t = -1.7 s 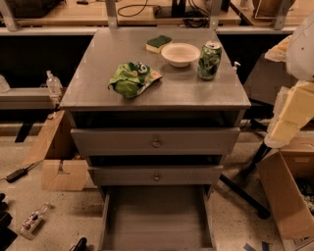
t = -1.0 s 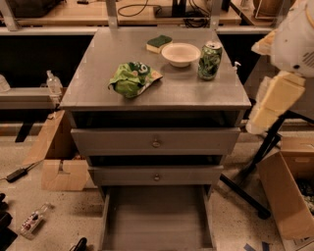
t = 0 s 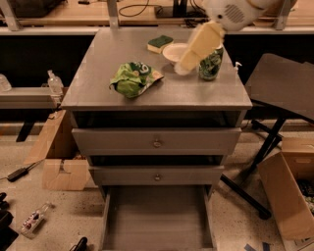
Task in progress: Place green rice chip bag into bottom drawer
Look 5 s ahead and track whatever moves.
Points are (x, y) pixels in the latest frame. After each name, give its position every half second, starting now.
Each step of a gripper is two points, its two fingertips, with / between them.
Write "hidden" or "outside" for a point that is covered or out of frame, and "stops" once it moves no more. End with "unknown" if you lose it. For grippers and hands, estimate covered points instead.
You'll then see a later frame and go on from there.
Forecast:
green rice chip bag: (133, 79) (133, 79) (133, 79) (133, 79) (133, 79) (133, 79) (133, 79) (134, 78) (134, 78) (135, 78) (139, 75)
robot gripper with yellow fingers: (181, 71)/(205, 9) (177, 69)/(202, 9) (153, 75)/(173, 16) (115, 88)/(131, 29) (104, 93)/(117, 36) (111, 94)/(122, 39) (120, 94)/(129, 46) (123, 98)/(131, 57) (123, 97)/(129, 71) (124, 94)/(129, 77) (128, 90)/(132, 75)

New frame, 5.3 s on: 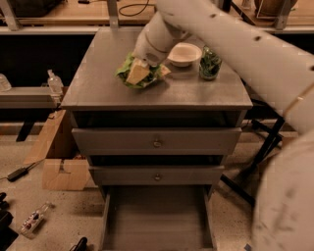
green rice chip bag: (141, 70) (160, 73) (177, 89) (200, 120) (217, 142) (216, 157) (214, 172) (212, 187) (208, 191) (204, 194) (197, 203)
robot gripper with yellow fingers: (130, 81)/(135, 68) (149, 85)/(155, 65) (167, 101)/(174, 76) (192, 134)/(202, 107) (212, 157)/(223, 129) (211, 170)/(221, 144) (209, 182)/(218, 160) (208, 196)/(215, 176) (204, 197)/(211, 179) (200, 198)/(206, 182) (192, 205)/(199, 191)

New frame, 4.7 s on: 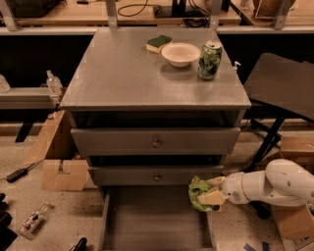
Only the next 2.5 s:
green rice chip bag: (203, 195) (193, 207) (184, 218) (177, 226) (176, 227) (172, 231)
robot gripper with yellow fingers: (198, 199)/(205, 183) (189, 208)/(196, 195) (181, 217)/(187, 208) (174, 224)/(180, 216) (173, 225)/(180, 216) (172, 229)/(184, 214)

